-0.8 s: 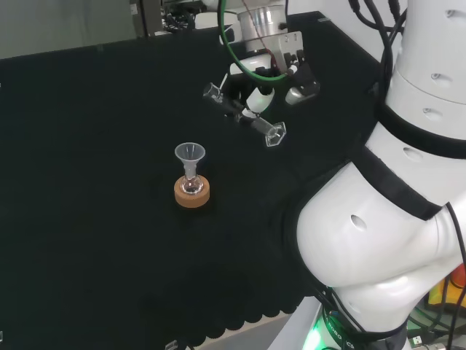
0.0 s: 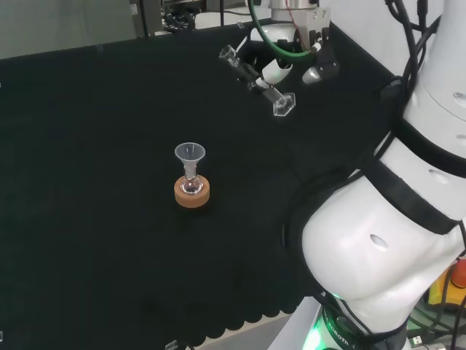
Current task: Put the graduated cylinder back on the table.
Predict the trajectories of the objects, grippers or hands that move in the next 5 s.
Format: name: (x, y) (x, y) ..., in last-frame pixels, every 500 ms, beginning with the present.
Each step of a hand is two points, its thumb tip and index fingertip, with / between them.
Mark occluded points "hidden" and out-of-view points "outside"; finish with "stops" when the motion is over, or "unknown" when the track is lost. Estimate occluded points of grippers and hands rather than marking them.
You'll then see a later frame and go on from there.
clear glass graduated cylinder: (257, 81) (245, 90) (220, 104) (206, 111) (199, 112) (200, 111) (201, 111) (200, 113) (201, 116) stops
white and black robot hand: (251, 87)/(234, 64) (241, 96)/(225, 71) (217, 109)/(205, 82) (203, 117)/(193, 90) (195, 118)/(187, 92) (195, 116)/(189, 91) (196, 117)/(191, 92) (195, 119)/(190, 94) (195, 122)/(191, 97) (196, 124)/(191, 99) (193, 125)/(189, 101)

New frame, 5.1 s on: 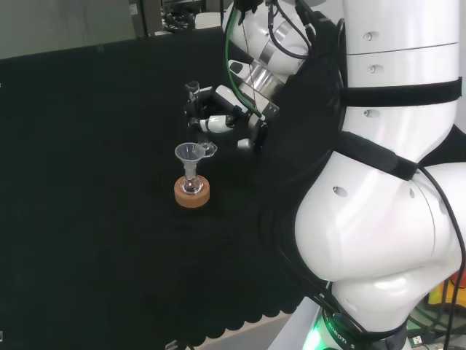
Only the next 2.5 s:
white and black robot hand: (192, 125)/(189, 101) (194, 124)/(189, 101) (195, 124)/(190, 100) (197, 122)/(190, 98) (197, 120)/(191, 93) (199, 114)/(194, 83)

